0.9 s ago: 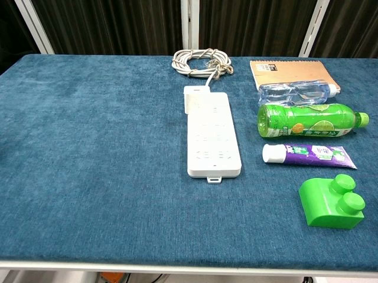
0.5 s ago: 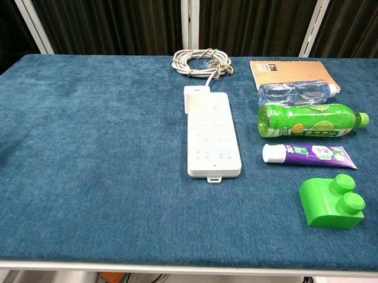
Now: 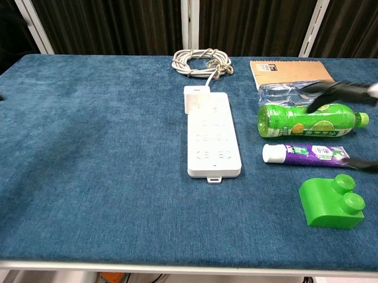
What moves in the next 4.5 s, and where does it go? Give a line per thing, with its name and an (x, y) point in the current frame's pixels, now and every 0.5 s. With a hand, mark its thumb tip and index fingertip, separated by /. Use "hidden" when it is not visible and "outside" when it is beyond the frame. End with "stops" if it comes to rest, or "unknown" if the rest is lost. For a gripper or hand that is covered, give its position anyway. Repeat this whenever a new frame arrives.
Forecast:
white charger plug: (197, 100) (197, 100) (195, 100) (194, 100) (196, 100) (200, 98) (202, 94) (198, 90) (162, 60) (119, 72)
left robot hand: (3, 98)/(29, 24) (113, 104)/(143, 53) (170, 114)/(201, 75) (187, 117)/(213, 87) (196, 112)/(213, 93) (201, 106)/(212, 90) (204, 100)/(211, 82) (202, 94)/(206, 76) (166, 66)/(170, 42) (97, 78)/(112, 33)
right robot hand: (343, 160)/(308, 111) (264, 177)/(230, 140) (228, 185)/(197, 152) (225, 186)/(197, 154) (227, 186)/(199, 153) (227, 184)/(201, 152) (227, 183)/(201, 151) (227, 182)/(201, 150) (246, 157)/(219, 120) (366, 106)/(337, 58)

